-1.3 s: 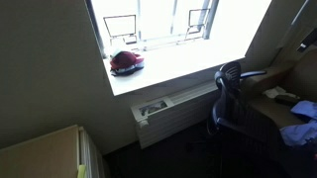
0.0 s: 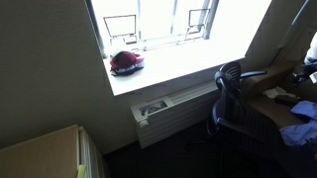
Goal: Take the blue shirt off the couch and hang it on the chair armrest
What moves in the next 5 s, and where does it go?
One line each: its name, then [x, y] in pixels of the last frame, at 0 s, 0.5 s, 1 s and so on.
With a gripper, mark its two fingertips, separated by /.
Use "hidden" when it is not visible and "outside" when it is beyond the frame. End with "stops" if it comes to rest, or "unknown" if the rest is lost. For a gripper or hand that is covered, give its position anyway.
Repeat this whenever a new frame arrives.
gripper: [315, 81]/[295, 85] [314, 72]/[293, 78] outside outside outside outside outside/[308, 103] outside/[308, 101] outside outside outside

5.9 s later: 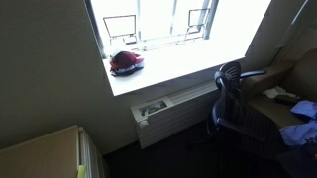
blue shirt: [305, 124] [305, 124] [305, 124] [298, 90] [283, 77] [267, 71] [251, 64] [249, 75] [250, 89] [248, 104] [237, 120]
gripper: outside outside outside [309, 72]/[308, 72] [297, 37]/[296, 37] [286, 26]/[285, 26] [267, 38]/[267, 38] [259, 57]/[258, 57] [262, 92]/[262, 92] [259, 101]/[259, 101] [246, 114]/[246, 114]

